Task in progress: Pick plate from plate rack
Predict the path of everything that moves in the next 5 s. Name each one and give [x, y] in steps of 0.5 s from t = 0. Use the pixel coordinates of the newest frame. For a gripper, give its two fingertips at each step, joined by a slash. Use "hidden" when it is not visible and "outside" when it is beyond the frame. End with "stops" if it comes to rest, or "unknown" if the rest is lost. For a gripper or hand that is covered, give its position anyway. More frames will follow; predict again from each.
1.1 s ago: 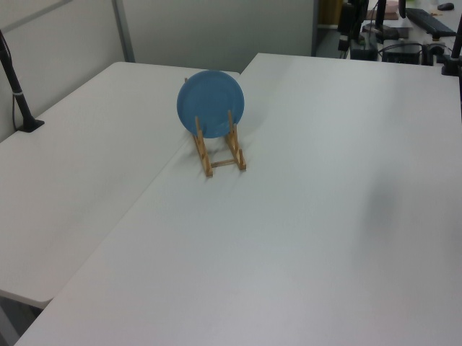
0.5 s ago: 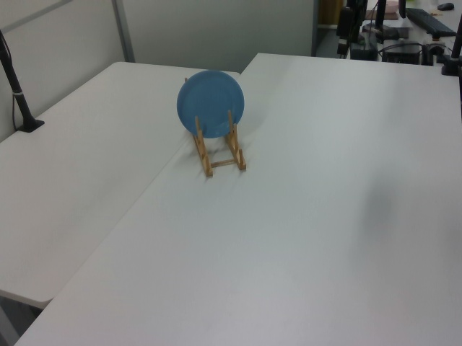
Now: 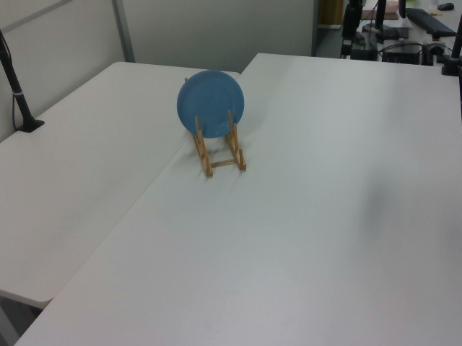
blue plate: [211, 104] [211, 104] [211, 104] [211, 104] [211, 104] [209, 102] [206, 99] [208, 70] [238, 48] [309, 77] [346, 120]
gripper: [345, 44]/[340, 57] [324, 42]/[318, 55] [285, 32]/[274, 45] [261, 50]/[247, 61] [246, 72]/[232, 84] [238, 80]/[224, 90] [230, 84]/[229, 86] [229, 64]/[227, 65] [256, 31]/[254, 31] [334, 55]/[333, 55] [351, 103]/[351, 103]

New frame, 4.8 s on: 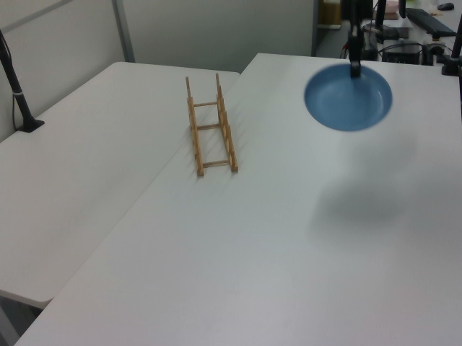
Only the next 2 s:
blue plate: [348, 97] [344, 142] [339, 169] [336, 179] [336, 180]
gripper: [351, 79]/[351, 79] [347, 124]/[347, 124] [340, 157]/[340, 158] [336, 150]/[333, 154] [333, 94]/[322, 98]

